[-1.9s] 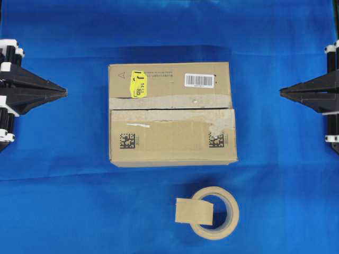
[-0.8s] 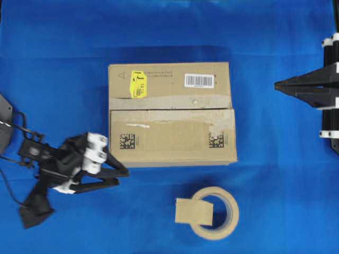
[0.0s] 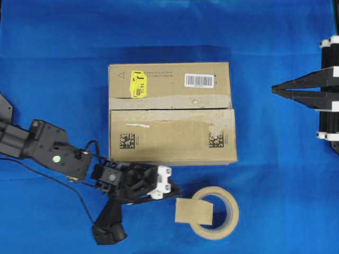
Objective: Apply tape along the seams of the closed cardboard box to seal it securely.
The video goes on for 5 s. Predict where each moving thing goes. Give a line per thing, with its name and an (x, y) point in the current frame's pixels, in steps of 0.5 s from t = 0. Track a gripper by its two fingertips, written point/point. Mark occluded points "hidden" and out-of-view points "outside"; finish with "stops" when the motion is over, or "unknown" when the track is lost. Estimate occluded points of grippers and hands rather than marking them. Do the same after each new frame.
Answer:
piece of tan tape: (194, 211) (194, 211) (194, 210) (195, 204) (194, 177) (189, 134) (184, 108) (180, 107) (178, 108) stops
robot's left gripper: (181, 197)/(167, 200) (192, 200)/(177, 202) (184, 207)/(182, 208) (183, 205)/(182, 205) (184, 159)/(183, 160) (182, 109)/(182, 110) (176, 101)/(175, 103) (165, 103)/(164, 105) (163, 104)/(162, 105) stops
robot's right gripper: (280, 94)/(280, 89) (278, 99)/(278, 93) (277, 100)/(276, 95) (276, 100)/(276, 95) (276, 101)/(275, 95) (272, 102)/(272, 97) (267, 104)/(267, 99) (264, 105)/(264, 100) (259, 106)/(259, 101) (225, 108)/(225, 103) (188, 117)/(188, 87)

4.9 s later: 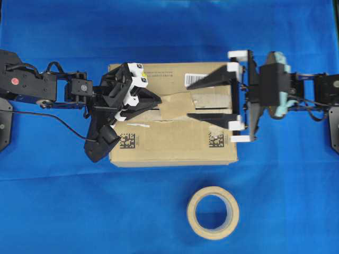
piece of tan tape: (177, 106) (176, 107) (174, 108) (172, 108) (170, 108) stops
robot's left gripper: (162, 103)/(161, 105) (160, 106)/(159, 107) (160, 106)/(159, 108) (157, 109)/(156, 110) (169, 99)/(151, 111) (166, 102)/(148, 110) (162, 103)/(143, 110) (159, 102)/(140, 110) (157, 95)/(142, 107) (160, 87)/(158, 104) (166, 105)/(166, 108)
robot's right gripper: (193, 119)/(192, 85) (179, 114)/(179, 99) (176, 115)/(176, 100) (175, 116)/(176, 102) (175, 116)/(176, 102) (175, 116)/(176, 102) (176, 116)/(176, 102) (176, 116)/(176, 102) (176, 115)/(177, 101) (179, 102)/(180, 90) (173, 91)/(174, 87)

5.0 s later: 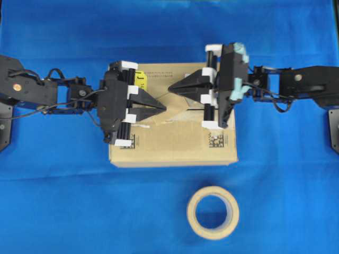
robot's left gripper: (166, 106)/(166, 108) (171, 103)/(171, 105) (155, 104)/(155, 106) (149, 105)/(149, 107) (170, 112)/(170, 114) (164, 121)/(163, 124) (153, 123)/(152, 125) (146, 123)/(146, 125) (134, 110)/(134, 113) (87, 105)/(87, 108) unknown
robot's right gripper: (173, 91)/(173, 87) (167, 102)/(167, 98) (181, 107)/(181, 103) (187, 111)/(188, 107) (170, 101)/(171, 97) (162, 111)/(163, 107) (171, 122)/(171, 118) (181, 127)/(181, 123) (210, 119)/(210, 114) (272, 112)/(272, 108) unknown

